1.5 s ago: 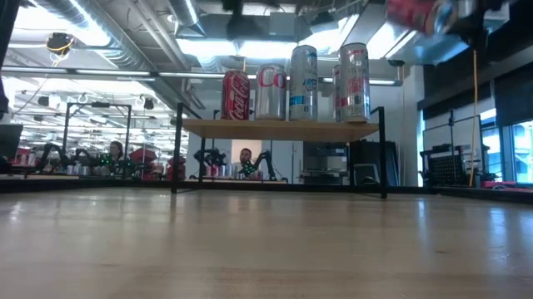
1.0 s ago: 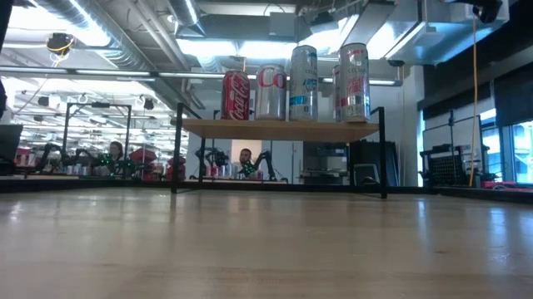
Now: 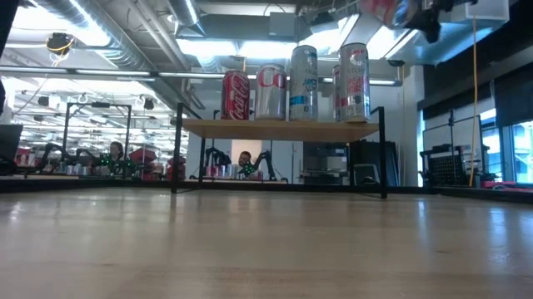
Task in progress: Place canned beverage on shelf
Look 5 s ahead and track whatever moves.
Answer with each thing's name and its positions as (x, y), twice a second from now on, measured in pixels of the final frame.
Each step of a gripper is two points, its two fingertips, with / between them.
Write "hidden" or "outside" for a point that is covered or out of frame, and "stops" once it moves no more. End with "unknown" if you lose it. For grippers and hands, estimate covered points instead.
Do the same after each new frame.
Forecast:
red Star Wars Coca-Cola can: (386, 7) hidden hidden hidden hidden hidden hidden hidden (255, 74) (266, 109) (270, 132)
robot's left gripper: outside outside outside outside outside outside outside outside (291, 86)/(285, 64) (310, 86)/(307, 60) (315, 130)/(308, 114)
robot's right gripper: outside/(390, 19) outside/(351, 17) outside outside outside outside outside outside outside/(356, 44) (335, 41)/(338, 100) (337, 53)/(340, 109)

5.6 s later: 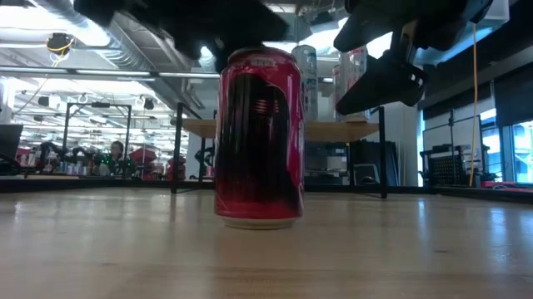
red Star Wars Coca-Cola can: (260, 138) (260, 138) (260, 138) (260, 138) (260, 138) (266, 137) (261, 127) (247, 109) (233, 92) stops
robot's left gripper: (303, 81)/(288, 42) (196, 84)/(168, 38) (197, 37)/outside (229, 66)/(288, 22) (237, 103)/(304, 66) (247, 117)/(294, 95) (260, 66)/(282, 35) (241, 29)/(244, 10) (235, 75)/(235, 62) (237, 84)/(237, 73) (237, 87)/(237, 76)
robot's right gripper: (338, 52)/(341, 110) (375, 41)/(366, 94) (466, 30)/(428, 65) (518, 65)/(461, 82) (520, 73)/(463, 85) (509, 70)/(456, 82) (490, 62)/(440, 76) (391, 27)/(385, 50) (374, 47)/(380, 68) stops

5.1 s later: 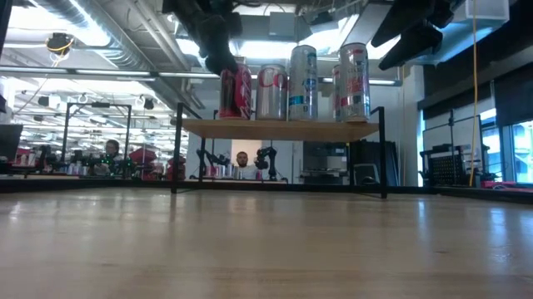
robot's left gripper: (238, 85)/(238, 74) (238, 41)/(242, 26) (237, 18)/(237, 10) outside (225, 0)/outside (183, 12)/(181, 8) (153, 47)/(152, 44) (137, 54)/(135, 51) (131, 63)/(129, 59) stops
robot's right gripper: (373, 47)/(381, 69) (371, 46)/(380, 68) outside/(384, 17) (424, 9)/(424, 10) outside/(441, 1) outside (458, 7)/(454, 11) (459, 29)/(455, 32) (450, 39)/(447, 42) (440, 45)/(438, 47) (441, 42)/(438, 45)

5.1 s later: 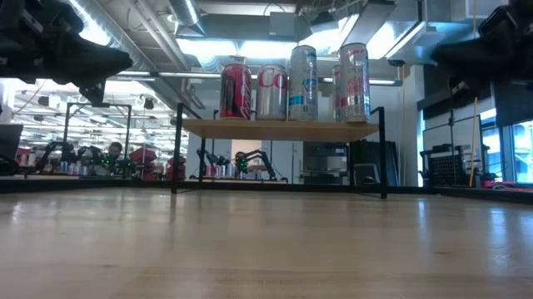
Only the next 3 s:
robot's right gripper: (437, 51)/(435, 54) (440, 65)/(438, 67) (449, 62)/(446, 65) stops

